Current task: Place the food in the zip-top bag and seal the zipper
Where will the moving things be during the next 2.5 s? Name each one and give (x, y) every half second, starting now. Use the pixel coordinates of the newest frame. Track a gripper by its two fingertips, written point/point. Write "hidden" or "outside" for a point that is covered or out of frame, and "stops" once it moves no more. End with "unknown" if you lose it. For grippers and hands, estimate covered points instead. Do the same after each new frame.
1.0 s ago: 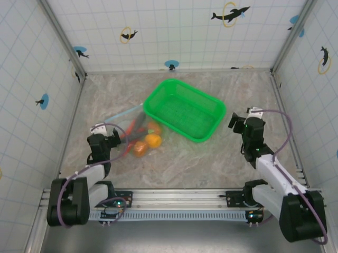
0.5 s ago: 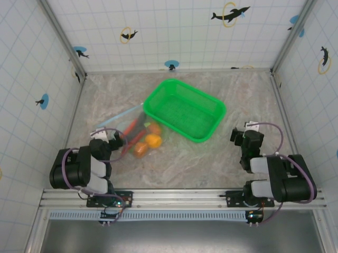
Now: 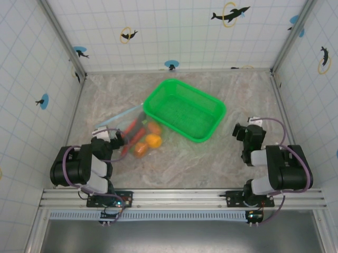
robot's right gripper: (238, 123)/(257, 127) (233, 131)/(252, 133) stops

